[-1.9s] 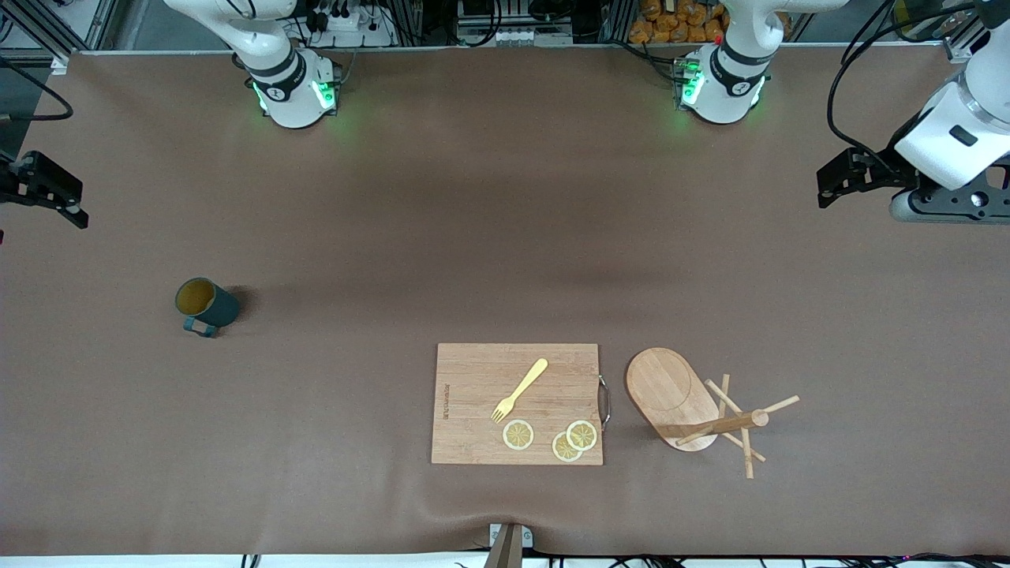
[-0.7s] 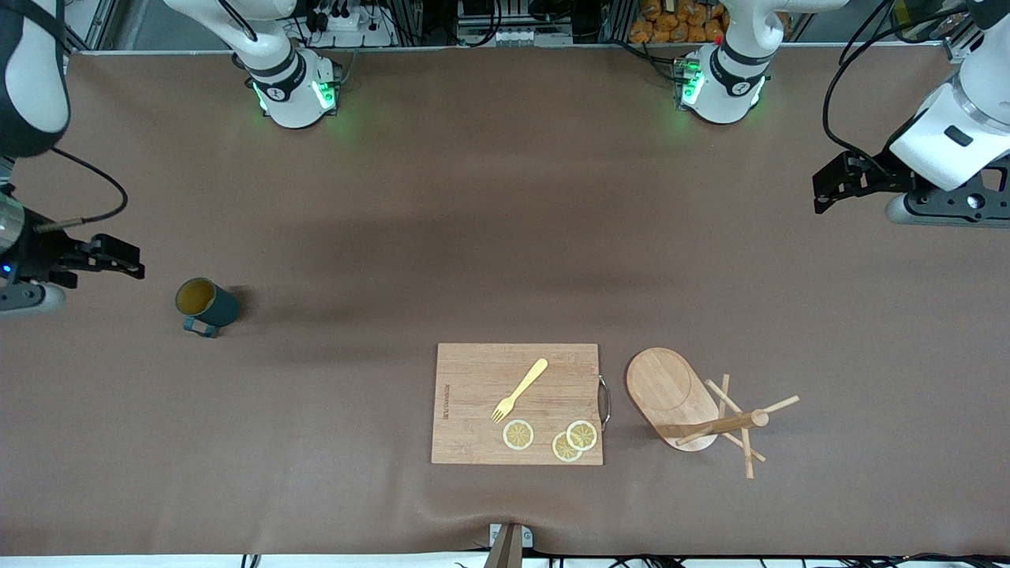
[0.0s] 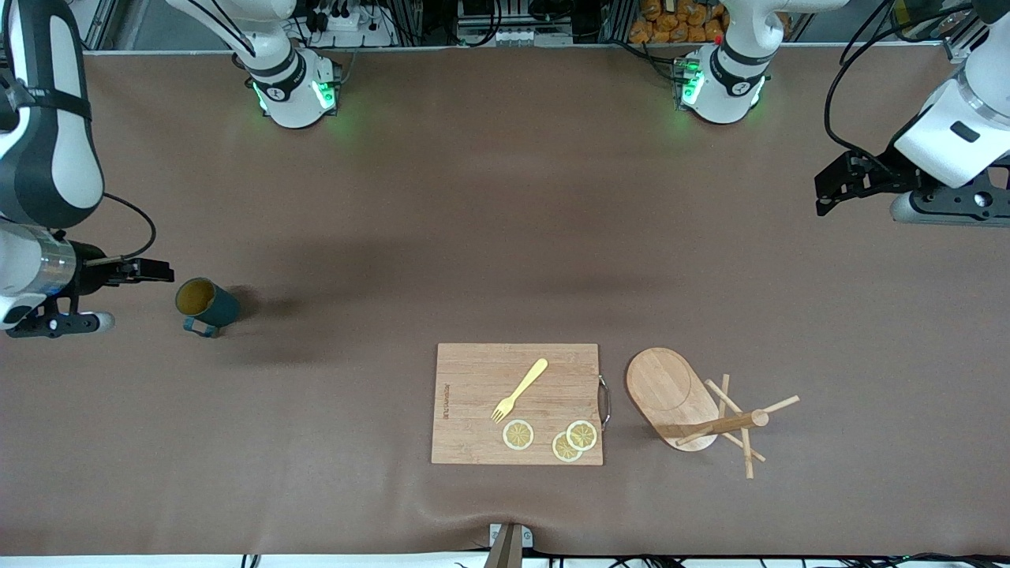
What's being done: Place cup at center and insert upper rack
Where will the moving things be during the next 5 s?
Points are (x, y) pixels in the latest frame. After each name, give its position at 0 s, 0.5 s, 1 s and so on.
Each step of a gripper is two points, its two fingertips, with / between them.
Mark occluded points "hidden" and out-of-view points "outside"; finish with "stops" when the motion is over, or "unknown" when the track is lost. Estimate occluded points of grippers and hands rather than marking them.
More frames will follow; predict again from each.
dark teal mug: (207, 306) (207, 306) (207, 306) (207, 306) (207, 306) (206, 306) (206, 306) (250, 285) (303, 262) (392, 235) (481, 207)
robot's left gripper: (820, 212)/(889, 215) (816, 213)/(885, 217) (816, 213)/(885, 217) (816, 212)/(885, 217) (811, 211)/(879, 216) (809, 211)/(878, 216) (797, 208)/(866, 215) (799, 208)/(868, 215) (802, 212)/(872, 218) stops
robot's right gripper: (117, 279)/(168, 275) (130, 281)/(178, 279) (152, 282)/(196, 284) (188, 286)/(222, 292) (202, 297)/(229, 301) (218, 303)/(221, 303) (215, 302)/(217, 302) (246, 287)/(248, 288) (308, 265)/(309, 266) (403, 236)/(404, 238) (497, 216)/(498, 218)

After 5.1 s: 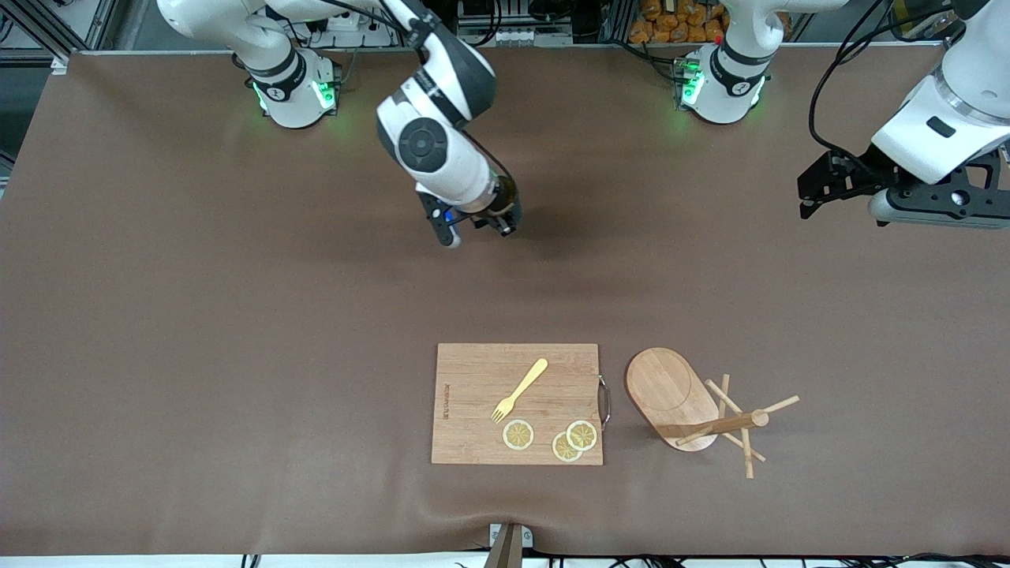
dark teal mug: (497, 202) (523, 213) (540, 220) stops
robot's left gripper: (804, 215)/(874, 221) (804, 215)/(874, 221) (804, 215)/(874, 221) (804, 215)/(874, 221) (805, 216)/(874, 222) (805, 216)/(875, 223) (808, 228)/(877, 233) (785, 228)/(851, 228) (639, 202)/(701, 199) (505, 189)/(559, 182) (465, 183)/(510, 173)
robot's right gripper: (509, 215)/(510, 217) (550, 230)/(551, 232) (548, 237)/(548, 239) (548, 238)/(548, 240) (543, 227)/(549, 253) (525, 217)/(534, 260) (478, 217)/(496, 264) (349, 225)/(386, 264) (225, 262)/(271, 285) (123, 290)/(174, 292) (117, 256)/(168, 255)

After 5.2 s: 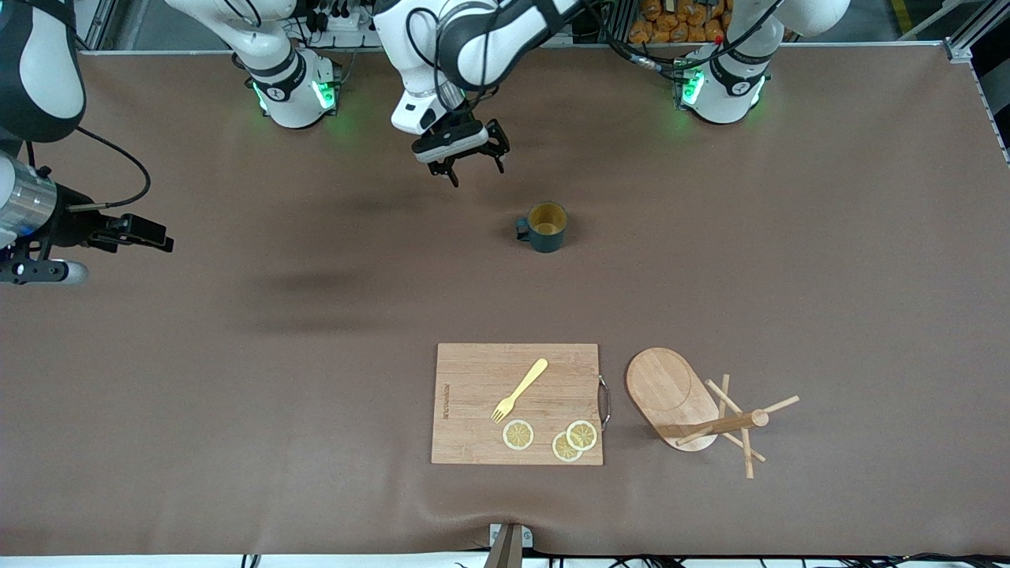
dark teal mug: (544, 226) (544, 226) (544, 226) (544, 226) (546, 228) (550, 234) (550, 241) (539, 250) (528, 260) (566, 285) (611, 321)
robot's left gripper: (458, 182)/(499, 169) (471, 196)/(508, 178) (479, 208)/(515, 191) (485, 229)/(521, 215) (484, 246)/(521, 234) (490, 256)/(527, 244) (499, 266)/(530, 255) (512, 267)/(514, 266) (503, 276)/(505, 275) (515, 296)/(517, 294) (574, 346)/(575, 344)
robot's right gripper: (117, 246)/(169, 246) (89, 240)/(147, 236) (43, 236)/(109, 234) (41, 229)/(106, 227) (47, 216)/(114, 213) stops

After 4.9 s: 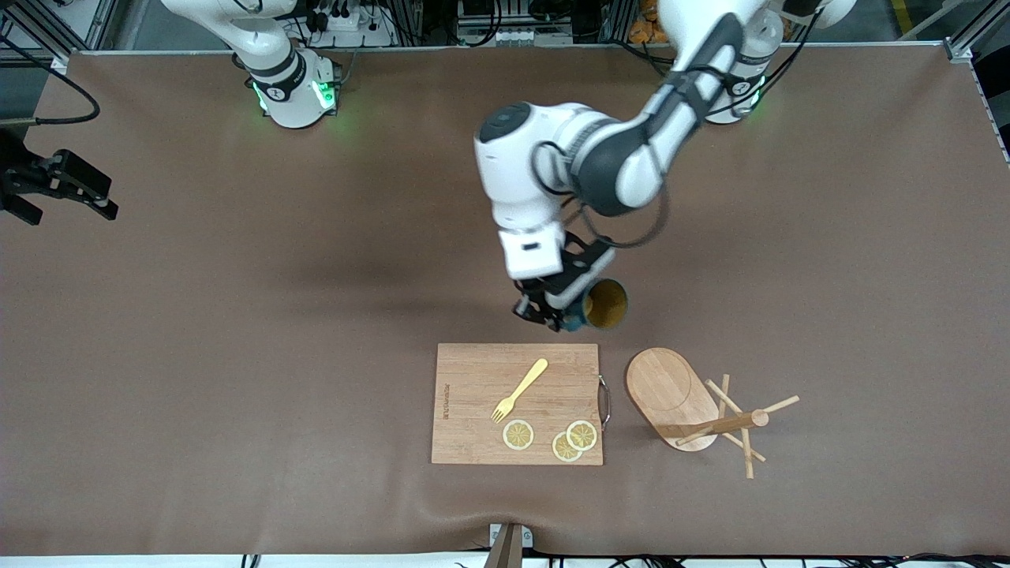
dark teal mug: (597, 305) (645, 365) (639, 389) (641, 390) (655, 383) (664, 382) (687, 388) (699, 392) (698, 388) (698, 385) (707, 397)
robot's left gripper: (554, 327)/(556, 325) (617, 391)/(617, 388) (638, 436)/(638, 434) (621, 423)/(621, 421) (633, 406)/(634, 404) (647, 410)/(648, 408) (672, 420)/(672, 417) (694, 427)/(694, 425) (697, 429)/(697, 426) (718, 450)/(709, 411) (731, 451)/(719, 401)

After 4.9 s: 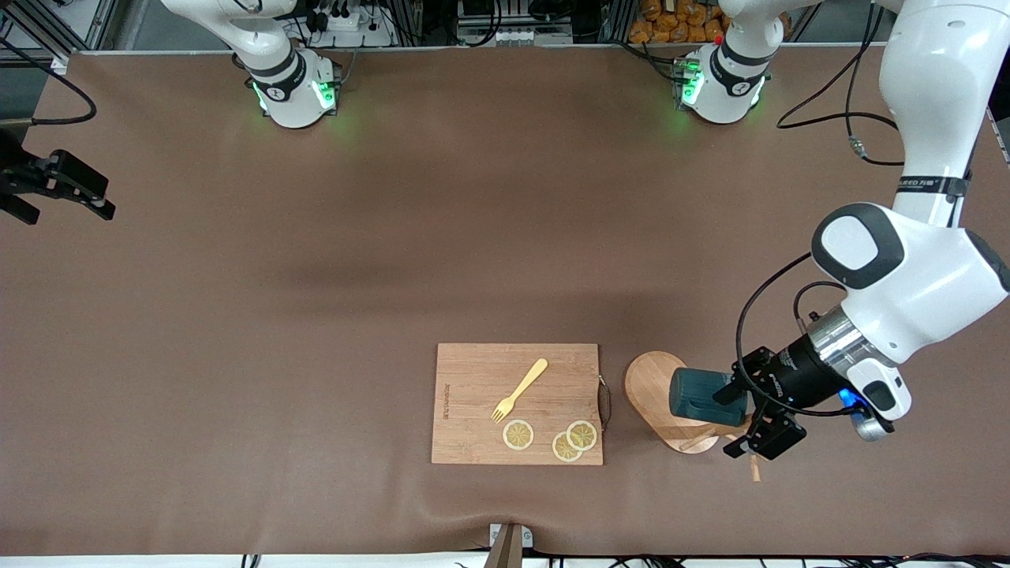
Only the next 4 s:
robot's left gripper: (728, 453)/(717, 403) (730, 438)/(728, 391) (758, 394)/(773, 351) (771, 334)/(811, 304) (769, 255)/(830, 243) (804, 191)/(870, 194) stops

